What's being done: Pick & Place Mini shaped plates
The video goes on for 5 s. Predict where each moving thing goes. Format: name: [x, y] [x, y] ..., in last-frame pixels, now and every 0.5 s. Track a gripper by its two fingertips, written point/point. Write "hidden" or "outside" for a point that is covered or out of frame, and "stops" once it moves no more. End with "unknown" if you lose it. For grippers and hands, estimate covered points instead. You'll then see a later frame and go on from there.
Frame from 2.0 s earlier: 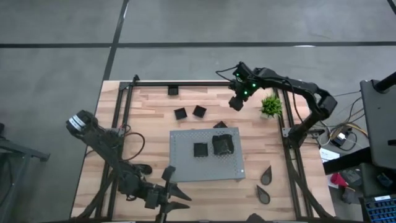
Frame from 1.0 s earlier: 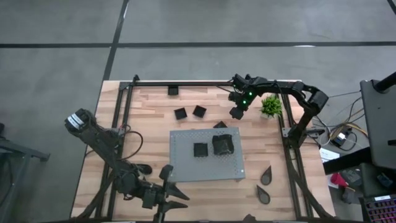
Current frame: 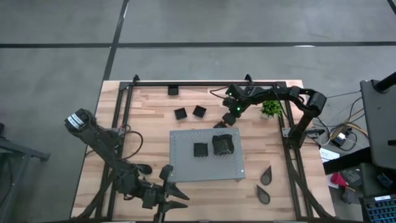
black square mini plate: [220, 128] [220, 128] [220, 128] [221, 127] [222, 127] [221, 123] [221, 110] [218, 101] [212, 117] [207, 134] [202, 143]
robot's right gripper: [224, 123]/[226, 121] [223, 124]/[225, 122] [223, 125]/[225, 122] [223, 126]/[225, 124] [224, 125]/[224, 124] [223, 123]/[223, 123] [223, 106]/[223, 106] [222, 89]/[222, 89] [211, 114]/[211, 114] [205, 132]/[205, 132] [198, 139]/[198, 139]

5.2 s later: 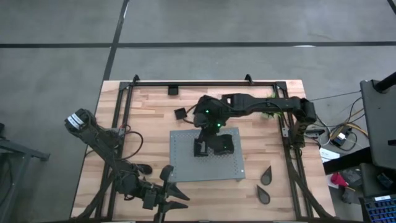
robot's left gripper: [189, 200]/[187, 207] [180, 212]/[178, 219] [174, 219]/outside [174, 219]/outside [175, 215]/[173, 222] [176, 214]/[174, 220] [183, 195]/[183, 201] [182, 164]/[185, 169] [168, 115]/[172, 119] [161, 86]/[165, 88] [162, 74]/[163, 74]
robot's right gripper: [199, 141]/[199, 141] [198, 143]/[198, 143] [200, 144]/[200, 144] [199, 145]/[199, 143] [201, 140]/[200, 139] [205, 151]/[205, 151] [222, 160]/[222, 160] [233, 166]/[233, 166] [232, 167]/[232, 167] stops

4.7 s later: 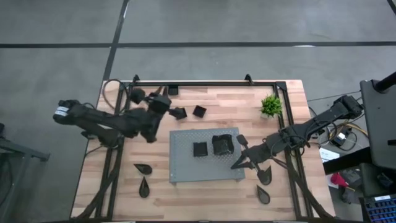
robot's left gripper: [163, 83]/[166, 85] [162, 69]/[162, 69] [175, 79]/[175, 79] [165, 80]/[165, 80] [164, 83]/[165, 87] [168, 86]/[169, 89] [171, 90]/[171, 93] [171, 91]/[172, 95] [170, 91]/[170, 95] [170, 92]/[170, 92] [167, 93]/[167, 93]
robot's right gripper: [231, 169]/[231, 169] [231, 169]/[231, 169] [231, 168]/[231, 168] [234, 167]/[234, 167] [238, 165]/[238, 165] [237, 162]/[237, 162] [237, 162]/[237, 162] [237, 162]/[237, 161] stops

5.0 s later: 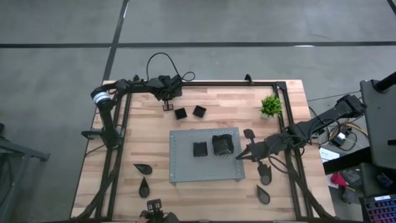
robot's left gripper: [167, 93]/[167, 93] [167, 91]/[167, 91] [177, 109]/[177, 109] [185, 129]/[185, 129] [195, 150]/[195, 150] [195, 150]/[195, 150] [195, 152]/[195, 152] [197, 152]/[197, 153] [198, 150]/[198, 153] [200, 153]/[200, 156] [201, 154]/[202, 159]

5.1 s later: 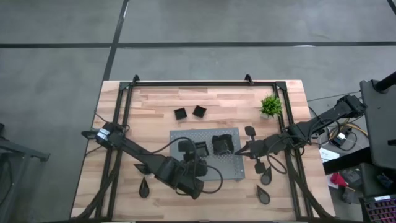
robot's left gripper: [201, 155]/[201, 160] [200, 155]/[201, 159] [200, 156]/[200, 156] [201, 154]/[201, 154] [200, 153]/[200, 153] [199, 150]/[199, 152] [194, 145]/[195, 150] [170, 120]/[173, 124] [159, 107]/[163, 109] [166, 105]/[169, 106] [166, 111]/[169, 111]

